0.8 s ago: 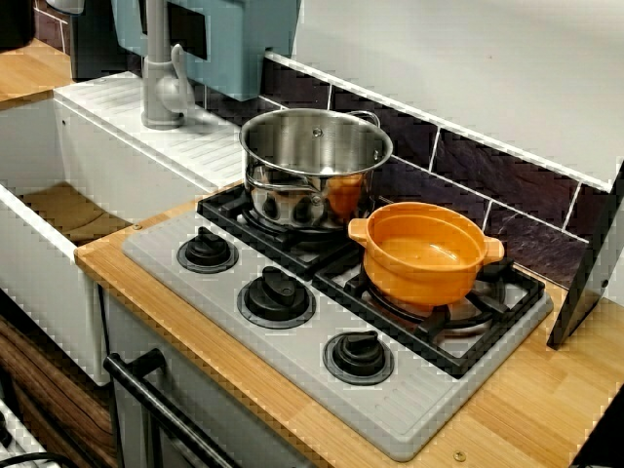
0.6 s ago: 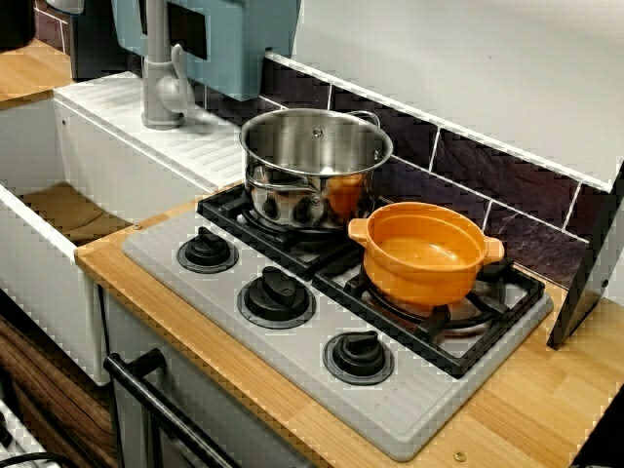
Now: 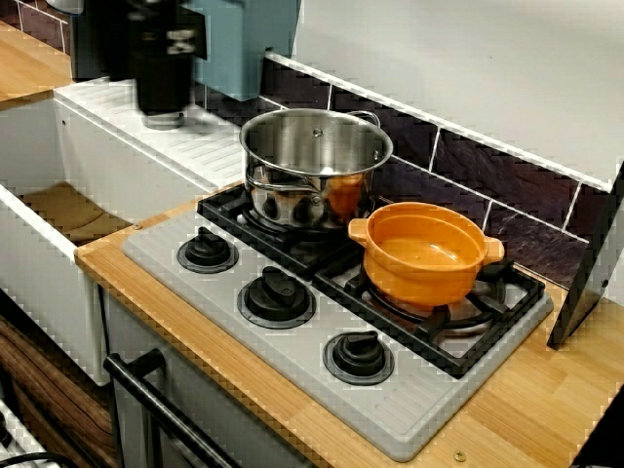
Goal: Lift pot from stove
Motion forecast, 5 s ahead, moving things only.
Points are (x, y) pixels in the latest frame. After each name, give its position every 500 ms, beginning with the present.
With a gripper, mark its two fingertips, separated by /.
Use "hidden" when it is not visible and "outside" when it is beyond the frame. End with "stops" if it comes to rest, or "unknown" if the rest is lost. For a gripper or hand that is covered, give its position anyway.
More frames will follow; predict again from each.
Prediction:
orange pot: (425, 254) (425, 254) (425, 254) (425, 254) (425, 254) (427, 253) (429, 253) (433, 247) (446, 219) (459, 191) (440, 126)
black robot gripper: (163, 113)/(141, 83) (273, 141)/(252, 110) (367, 157)/(348, 125) (415, 168)/(394, 139) (439, 184)/(416, 154) (437, 205)/(417, 174) (435, 227)/(418, 194) (434, 237)/(419, 205) (432, 206)/(419, 179) (431, 175)/(419, 154) outside

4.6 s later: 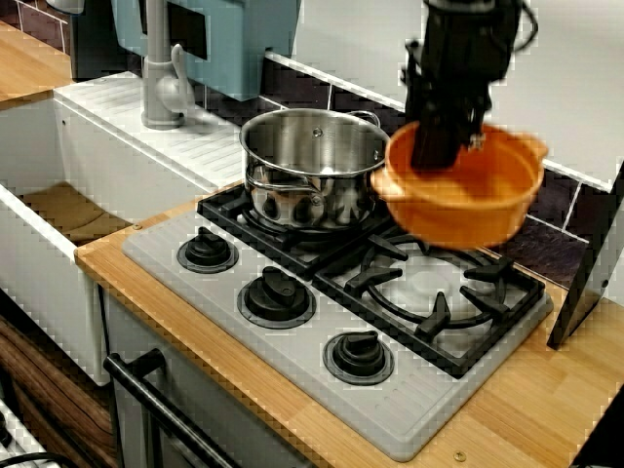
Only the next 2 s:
orange pot: (461, 185) (435, 111) (408, 37) (397, 6) (397, 2)

